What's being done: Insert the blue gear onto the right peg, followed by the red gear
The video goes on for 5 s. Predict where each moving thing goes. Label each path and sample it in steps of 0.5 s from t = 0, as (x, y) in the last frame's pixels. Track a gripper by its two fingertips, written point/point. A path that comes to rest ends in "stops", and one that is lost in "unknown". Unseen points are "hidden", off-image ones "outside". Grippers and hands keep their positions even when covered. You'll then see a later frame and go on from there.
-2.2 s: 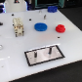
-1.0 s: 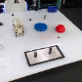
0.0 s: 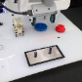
blue gear: (41, 27) (41, 27) (43, 27) (45, 23) (48, 21) (51, 23) (56, 30) (61, 41) (60, 46) (55, 46) (53, 47)
gripper: (34, 22)/(52, 20) (34, 28)/(51, 25) (37, 27)/(48, 26) (39, 23)/(50, 21) (41, 21)/(54, 19) (43, 23)/(58, 21) (48, 30)/(63, 28) (52, 43)/(68, 40) (51, 49)/(67, 46) (46, 48)/(62, 46) (44, 50)/(60, 47)

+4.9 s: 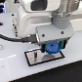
blue gear: (53, 47) (53, 47) (52, 46) (53, 46) (53, 48) (52, 49) (51, 51) (51, 52) stops
gripper: (44, 49)/(60, 47) (44, 49)/(60, 47) (43, 47)/(59, 45) (44, 48)/(60, 45) (44, 50)/(60, 48) (44, 49)/(60, 47) (43, 51)/(58, 49) (42, 56)/(57, 53) (42, 52)/(62, 48) (42, 41)/(64, 37) (45, 33)/(65, 30)

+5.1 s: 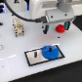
red gear: (60, 29) (60, 29) (60, 29) (60, 29) (61, 29) (61, 29) (62, 28) (61, 27) (60, 28) (59, 31) (57, 36)
gripper: (46, 32)/(65, 29) (54, 28)/(72, 25) (58, 26)/(74, 24) (54, 28)/(69, 26) (53, 29)/(68, 27) (57, 29)/(65, 28) (59, 27)/(66, 26) (57, 27)/(65, 26) (55, 28)/(64, 26) (52, 30)/(62, 29) (50, 34)/(60, 33)

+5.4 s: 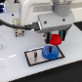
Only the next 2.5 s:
red gear: (56, 40) (54, 46) (54, 46) (53, 46) (52, 48) (51, 49)
gripper: (49, 40)/(59, 38) (47, 47)/(58, 45) (47, 47)/(58, 45) (46, 47)/(57, 45) (44, 48)/(54, 47) (44, 48)/(54, 47)

